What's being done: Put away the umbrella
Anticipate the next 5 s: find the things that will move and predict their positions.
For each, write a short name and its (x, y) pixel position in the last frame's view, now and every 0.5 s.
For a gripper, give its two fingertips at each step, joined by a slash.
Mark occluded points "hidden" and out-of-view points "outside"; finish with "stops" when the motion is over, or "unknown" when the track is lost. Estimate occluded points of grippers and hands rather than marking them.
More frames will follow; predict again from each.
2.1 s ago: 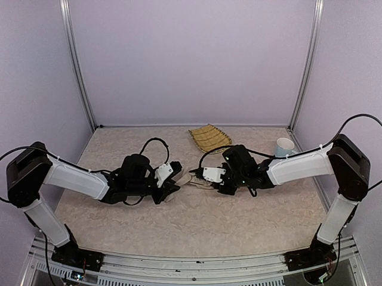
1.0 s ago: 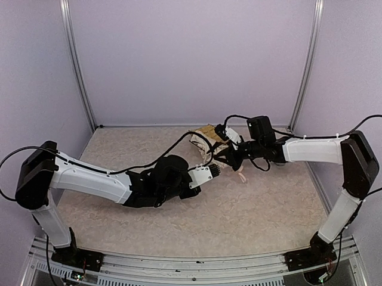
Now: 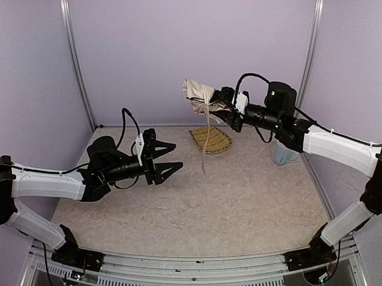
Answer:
beige folding umbrella: (210, 100) (204, 97) (197, 94) (203, 99) (202, 125) (195, 166) (194, 200) (194, 205) (195, 206) (197, 206) (200, 206)
robot's left gripper: (176, 146)/(182, 164) (196, 145)/(196, 165) (206, 167)/(206, 168) (204, 164)/(204, 164) (203, 149)/(203, 149) (198, 136)/(198, 136) (189, 167)/(189, 167) (183, 160)/(185, 165) (161, 138)/(170, 149) (179, 194)/(183, 215) (189, 192)/(191, 211)
robot's right gripper: (209, 109)/(212, 100) (199, 97)/(202, 86) (196, 99)/(199, 89) (202, 97)/(205, 87) (204, 131)/(202, 121) (199, 174)/(196, 164) (196, 208)/(195, 200) (197, 212)/(195, 205) stops

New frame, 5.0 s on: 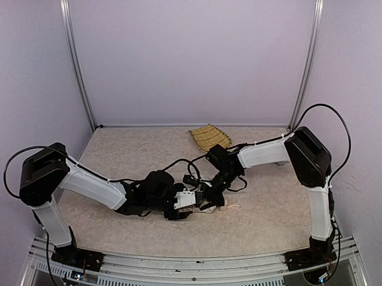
beige folding umbrella: (200, 206) (200, 205) (201, 205) (204, 205) (205, 205) (205, 205) (206, 206) (211, 202) (214, 200) stops
robot's left gripper: (189, 193)/(191, 212) (193, 200)/(194, 209) (197, 202)/(197, 211) (199, 204)/(199, 213) (199, 205)/(199, 213) (199, 205)/(199, 213) (201, 207)/(200, 215) (204, 204)/(204, 212) (204, 202)/(204, 208) (201, 203)/(201, 208) (198, 204)/(199, 208)
robot's right gripper: (198, 210)/(198, 206) (198, 208)/(198, 205) (204, 206)/(206, 200) (220, 182)/(225, 174) (207, 180)/(214, 179) (193, 189)/(193, 189) (193, 155)/(193, 155) (207, 157)/(208, 155) (226, 191)/(228, 177) (214, 213)/(210, 189) (210, 204)/(208, 195)

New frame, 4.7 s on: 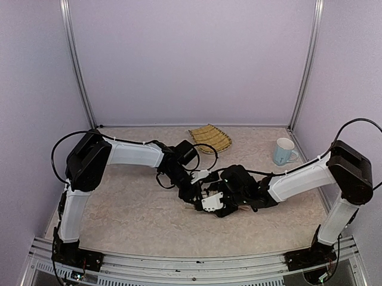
beige folding umbrella: (215, 200) (209, 198) (204, 196) (202, 195) (202, 194) (202, 193) (200, 184) (196, 170) (193, 153) (195, 139) (200, 130)
robot's left gripper: (201, 204)/(201, 209) (198, 202)/(198, 207) (178, 181)/(182, 198) (182, 186)/(185, 209) (188, 181)/(188, 204) (191, 189)/(191, 198) (193, 191)/(193, 198) (186, 184)/(188, 191) (174, 154)/(178, 162) (174, 146)/(177, 154) (179, 133)/(183, 142)
robot's right gripper: (213, 209)/(208, 190) (209, 203)/(208, 195) (207, 203)/(206, 195) (205, 202)/(204, 195) (205, 199)/(204, 195) (204, 197)/(204, 193) (209, 195)/(209, 187) (218, 174)/(220, 163) (220, 168)/(223, 156) (217, 164)/(219, 155) (216, 166)/(216, 156)

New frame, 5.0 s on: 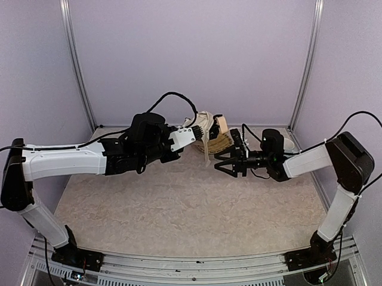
beige folding umbrella: (201, 130) (204, 126) (207, 126) (211, 137) (216, 149) (218, 162) (216, 177) (213, 190) (207, 201) (206, 195) (203, 185)
robot's left gripper: (180, 132)/(183, 141) (185, 129)/(189, 138) (184, 127)/(188, 136) (186, 117)/(191, 125) (196, 147)/(196, 157) (205, 168)/(203, 176) (203, 182)/(201, 188) (200, 191)/(198, 195) (192, 203)/(192, 207) (191, 200)/(192, 204) (185, 186)/(187, 191)
robot's right gripper: (216, 166)/(216, 156) (212, 170)/(209, 161) (210, 166)/(210, 166) (202, 174)/(202, 174) (207, 132)/(207, 132) (206, 138)/(206, 138) (197, 159)/(197, 159) (195, 170)/(195, 170) (196, 197)/(196, 197) (195, 194)/(195, 194) (192, 226)/(190, 222)

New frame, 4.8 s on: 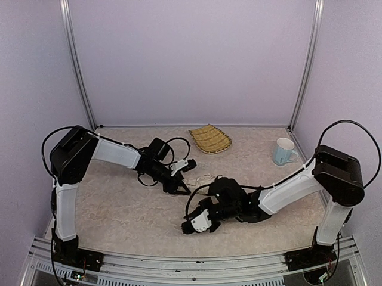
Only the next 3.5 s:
robot's left gripper: (188, 189)/(189, 193) (185, 186)/(187, 192) (189, 188)/(190, 195) (190, 187)/(191, 194) (187, 187)/(189, 195) (187, 178)/(189, 202) (157, 143)/(171, 163) (89, 141)/(111, 140)
robot's right gripper: (188, 221)/(186, 216) (195, 212)/(194, 205) (220, 153)/(225, 148) (235, 184)/(238, 182) (217, 182)/(219, 181) (230, 165)/(234, 162) (253, 135)/(265, 131) (299, 145)/(320, 150)

